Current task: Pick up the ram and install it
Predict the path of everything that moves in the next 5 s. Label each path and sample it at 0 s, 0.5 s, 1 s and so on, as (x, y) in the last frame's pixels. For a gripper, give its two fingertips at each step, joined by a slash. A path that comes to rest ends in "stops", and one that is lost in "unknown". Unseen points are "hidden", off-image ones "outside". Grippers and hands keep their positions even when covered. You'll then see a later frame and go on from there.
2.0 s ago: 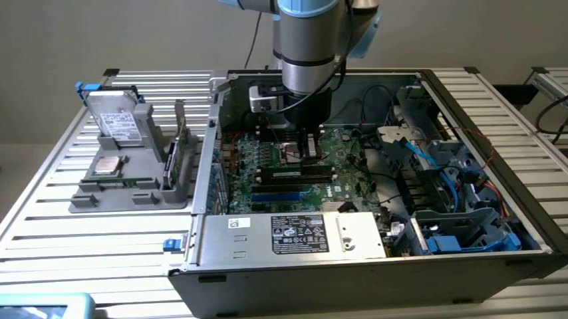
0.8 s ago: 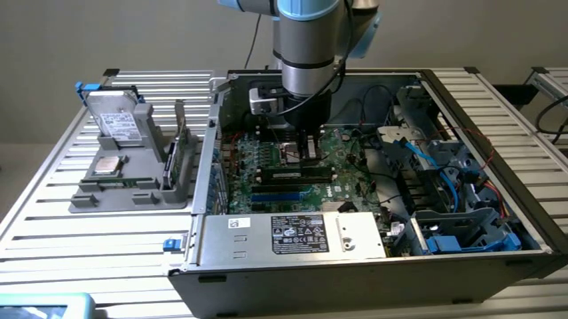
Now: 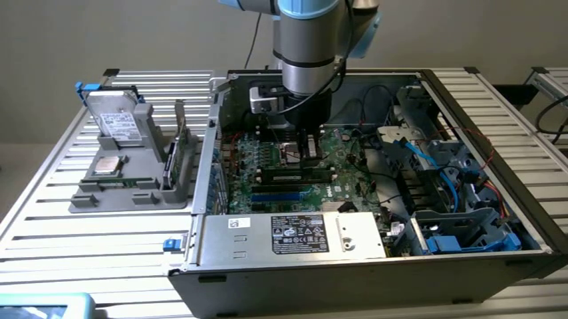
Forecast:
gripper: (305, 169)/(306, 174) (309, 166)/(310, 171) (311, 164)/(313, 168) (318, 160)/(319, 164) (320, 159)/(322, 163) (320, 159)/(322, 163) (320, 159)/(322, 163) (321, 161)/(321, 161) (320, 162)/(320, 162) stops

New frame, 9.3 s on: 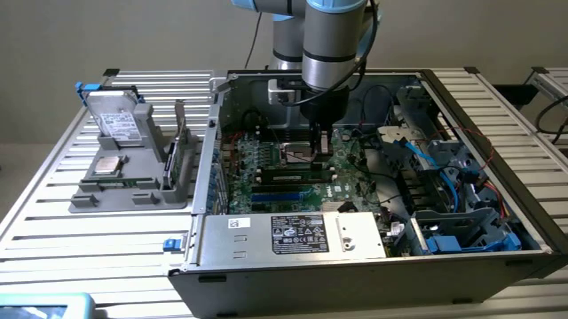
gripper: (316, 169)/(316, 169) (316, 168)/(316, 169) (317, 169)/(317, 169) (317, 170)/(317, 170) (317, 170)/(317, 171) (317, 171)/(317, 171) (317, 172)/(317, 172) (316, 169)/(316, 169) (312, 166)/(312, 166) (304, 167)/(304, 167) (298, 167)/(298, 167)

